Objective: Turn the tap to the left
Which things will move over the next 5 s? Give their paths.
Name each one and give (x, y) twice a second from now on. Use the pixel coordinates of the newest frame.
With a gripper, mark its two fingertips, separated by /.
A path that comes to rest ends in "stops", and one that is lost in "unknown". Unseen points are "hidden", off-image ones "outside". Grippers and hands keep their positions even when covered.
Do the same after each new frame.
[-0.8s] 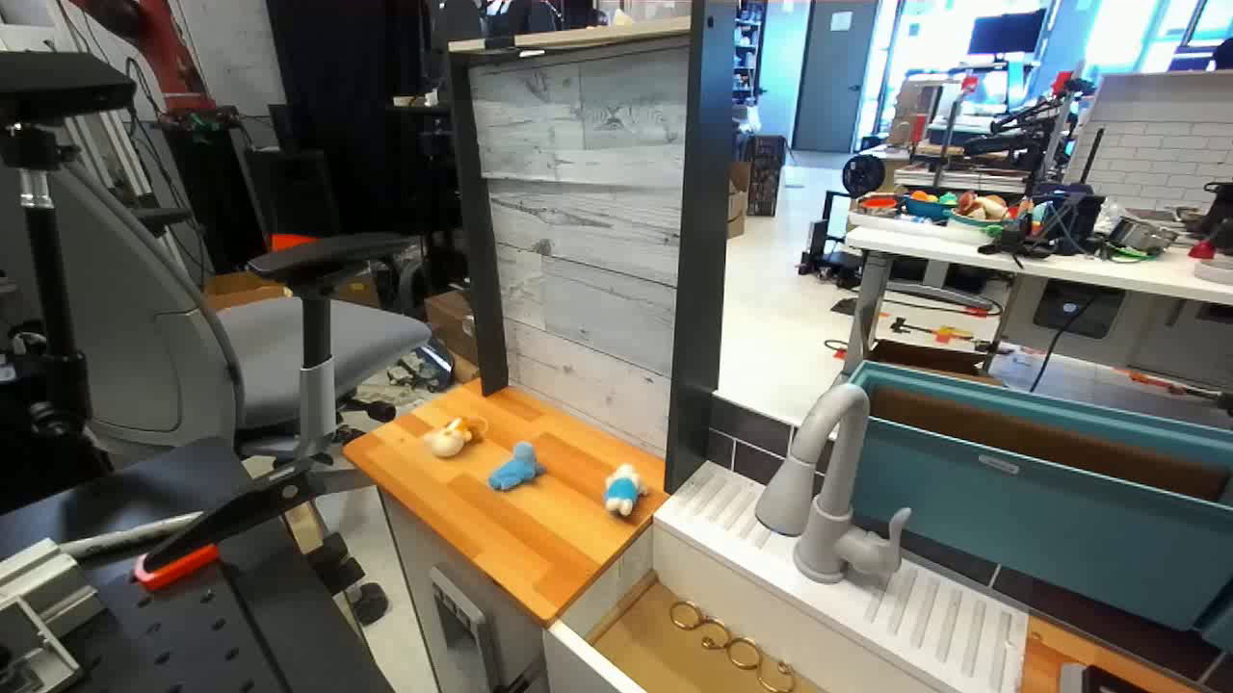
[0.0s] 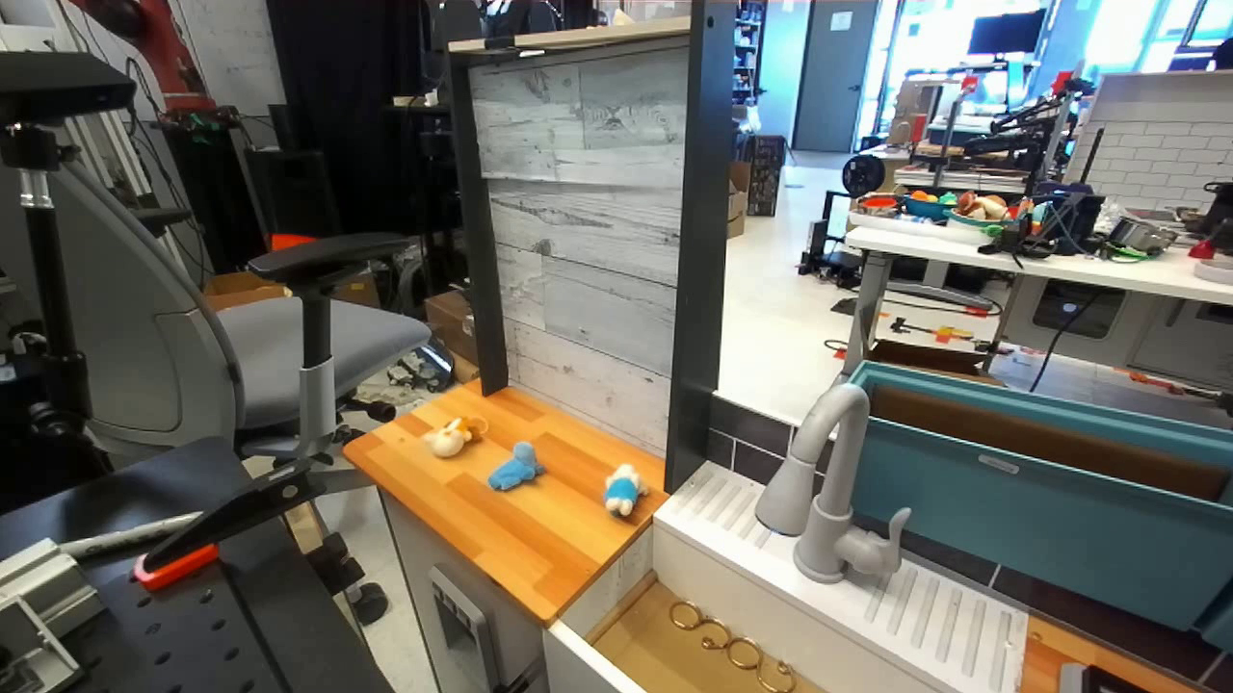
black robot gripper: outside outside outside outside outside (494, 216)/(443, 193) (620, 339)/(575, 309) (715, 439)/(674, 403) (751, 491)/(709, 452) (780, 493)/(742, 458) (809, 508)/(769, 473)

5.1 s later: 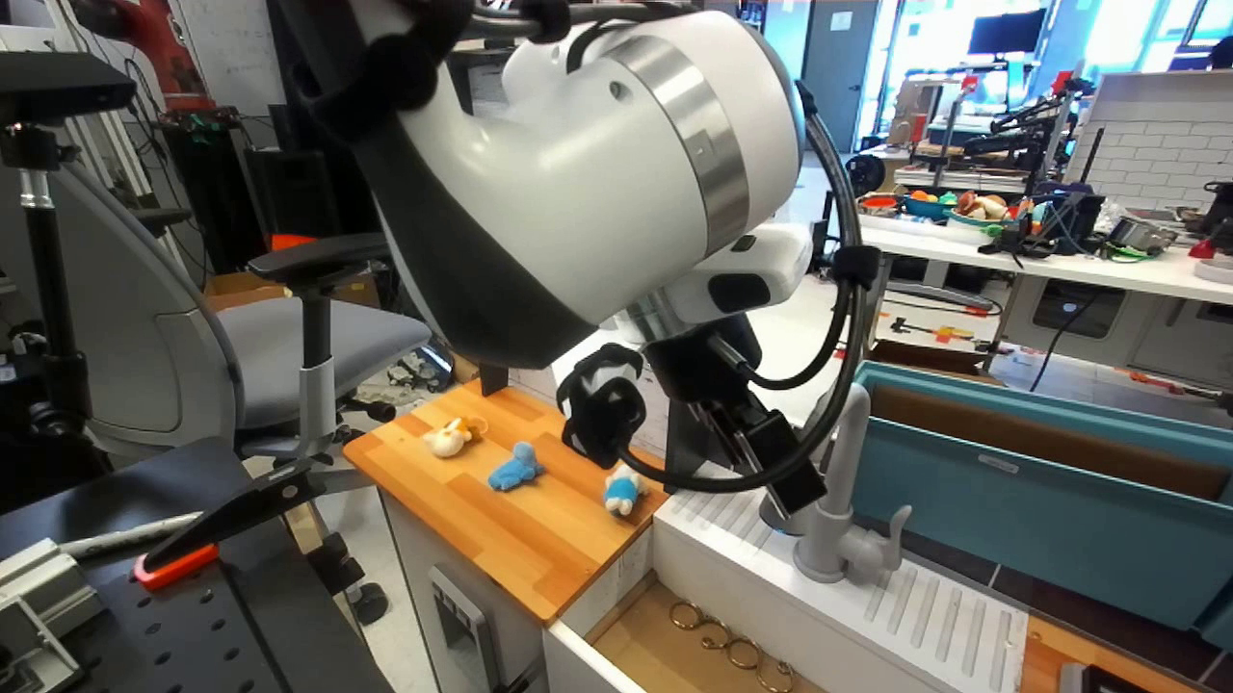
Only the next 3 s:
black robot gripper: (813, 510)/(773, 475) (824, 537)/(783, 497) (803, 523)/(764, 485) (789, 512)/(750, 475) (742, 506)/(702, 468) (660, 501)/(621, 462) (579, 496)/(540, 456)

